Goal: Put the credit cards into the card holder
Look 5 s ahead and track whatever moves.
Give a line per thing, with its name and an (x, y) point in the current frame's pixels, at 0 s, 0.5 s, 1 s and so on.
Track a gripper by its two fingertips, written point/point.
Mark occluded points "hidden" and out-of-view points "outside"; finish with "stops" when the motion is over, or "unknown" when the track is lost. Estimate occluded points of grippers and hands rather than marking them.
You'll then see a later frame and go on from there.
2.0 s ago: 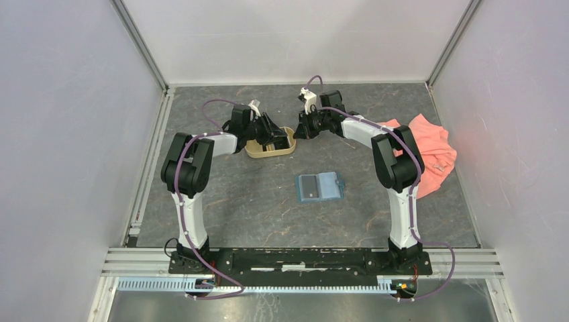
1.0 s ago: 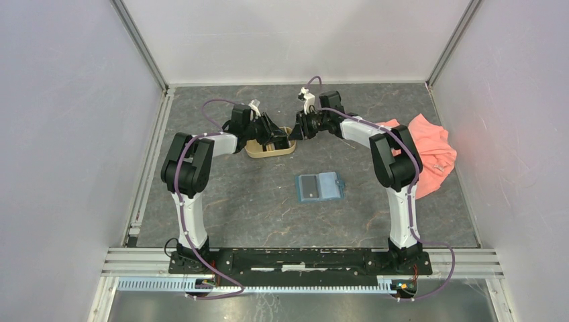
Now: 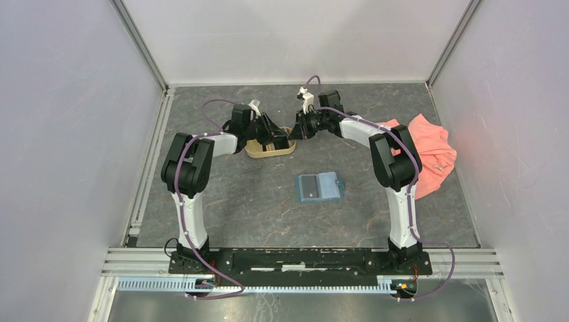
robot's left gripper: (283, 137)/(286, 134) (282, 138)/(286, 135) (283, 136)/(285, 135) (282, 136)/(282, 136) (278, 139)/(280, 137) (279, 138)/(281, 136) (283, 137)/(287, 133) (285, 138)/(288, 135) (284, 138)/(286, 137) (279, 139)/(282, 137) (259, 122)/(272, 117)

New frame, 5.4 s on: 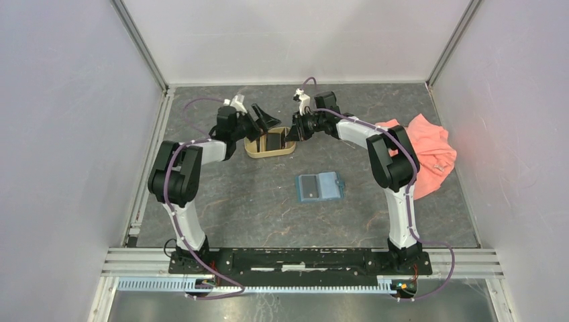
robot's left gripper: (268, 130)/(280, 122) (277, 134)/(283, 130) (275, 136)/(282, 133) (260, 109)/(277, 107) (281, 137)/(291, 135) (281, 136)/(289, 135) (282, 138)/(288, 137) (282, 139)/(288, 138) (270, 128)/(284, 125) (261, 130)/(281, 130) (256, 137)/(270, 136)
robot's right gripper: (285, 140)/(287, 139) (284, 138)/(285, 137) (285, 139)/(289, 136) (326, 130)/(336, 111) (329, 155)/(337, 139) (328, 156)/(335, 141) stops

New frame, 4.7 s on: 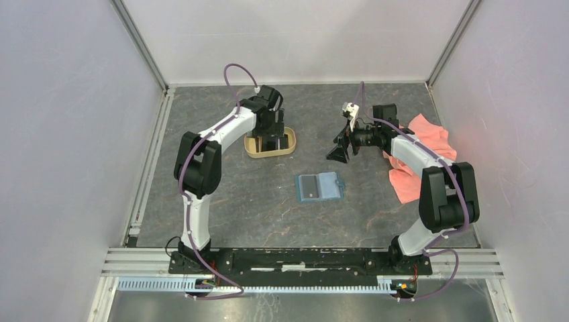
robot's left gripper: (257, 137)/(277, 137) (258, 138)/(272, 137) (260, 139)/(275, 138) (261, 141)/(276, 140) (263, 141)/(276, 141) (263, 141)/(277, 141) (264, 141)/(277, 141) (261, 143)/(273, 142) (261, 139)/(272, 137) (262, 137)/(271, 133) (271, 132)/(276, 127)
robot's right gripper: (327, 156)/(334, 141) (326, 157)/(333, 142) (326, 157)/(333, 142) (326, 157)/(333, 142) (326, 158)/(333, 143) (326, 158)/(333, 143) (326, 158)/(333, 143) (326, 159)/(333, 144) (326, 159)/(332, 144) (301, 153)/(306, 139) (281, 138)/(285, 134)

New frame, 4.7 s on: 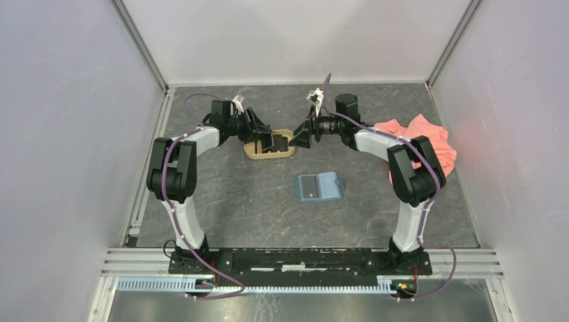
black credit card: (266, 141) (268, 137) (270, 133) (270, 133) (270, 133) (270, 133) (269, 133) (269, 133) (269, 134) (268, 133) (282, 136)
robot's left gripper: (264, 137)/(271, 132) (273, 130)/(276, 125) stops
robot's right gripper: (289, 144)/(294, 134) (281, 136)/(284, 133) (279, 135)/(281, 134) (278, 136)/(279, 135) (278, 136)/(279, 135) (278, 136)/(279, 135) (280, 137)/(280, 136) (281, 137)/(281, 137) (284, 139)/(284, 139) (282, 134)/(285, 133) (302, 141)/(308, 130)

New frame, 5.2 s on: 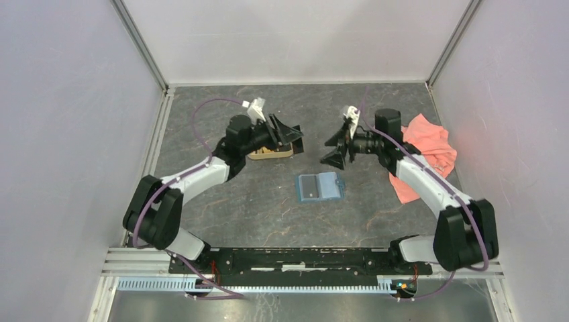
black credit card: (296, 140) (315, 157) (315, 158) (317, 167) (322, 179) (326, 188) (325, 185) (323, 186) stops
robot's left gripper: (293, 136)/(300, 133) (307, 154)/(318, 151) (305, 155)/(317, 153) (306, 157)/(319, 154) (276, 154)/(294, 154) (290, 181)/(301, 181) (293, 180)/(308, 177) (297, 186)/(307, 184) (299, 186)/(304, 184) stops
robot's right gripper: (319, 160)/(324, 144) (322, 169)/(327, 157) (319, 166)/(323, 161) (318, 165)/(318, 165) (330, 184)/(330, 184) (331, 192)/(331, 192) (329, 188)/(329, 188) (326, 189)/(326, 189) (326, 187)/(326, 187) (323, 187)/(323, 187) (321, 187)/(324, 188)

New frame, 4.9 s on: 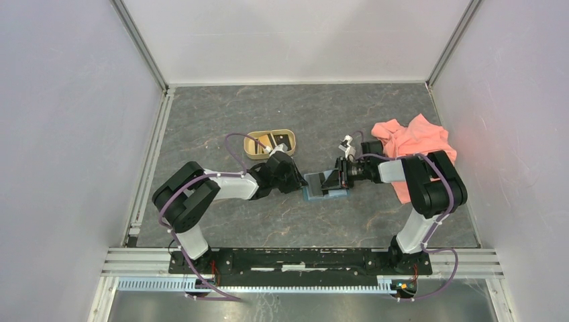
black credit card: (319, 184) (318, 184) (314, 186) (311, 191) stops
blue card holder: (326, 184) (324, 183) (319, 185) (315, 191) (313, 193) (314, 193) (314, 194) (315, 192) stops
robot's left gripper: (302, 187)/(307, 185) (302, 188)/(306, 186) (298, 191)/(305, 188) (298, 189)/(308, 184) (296, 183)/(301, 181) (294, 194)/(295, 193) (292, 204)/(292, 204) (298, 202)/(298, 202) (281, 177)/(285, 176) (255, 137)/(275, 133) (254, 139)/(275, 133)
robot's right gripper: (321, 187)/(324, 188) (317, 189)/(323, 187) (312, 195)/(319, 186) (314, 207)/(315, 194) (315, 208)/(316, 193) (314, 195)/(316, 183) (311, 185)/(311, 185) (311, 190)/(311, 190) (327, 156)/(329, 152) (320, 164)/(326, 141) (319, 173)/(324, 152)

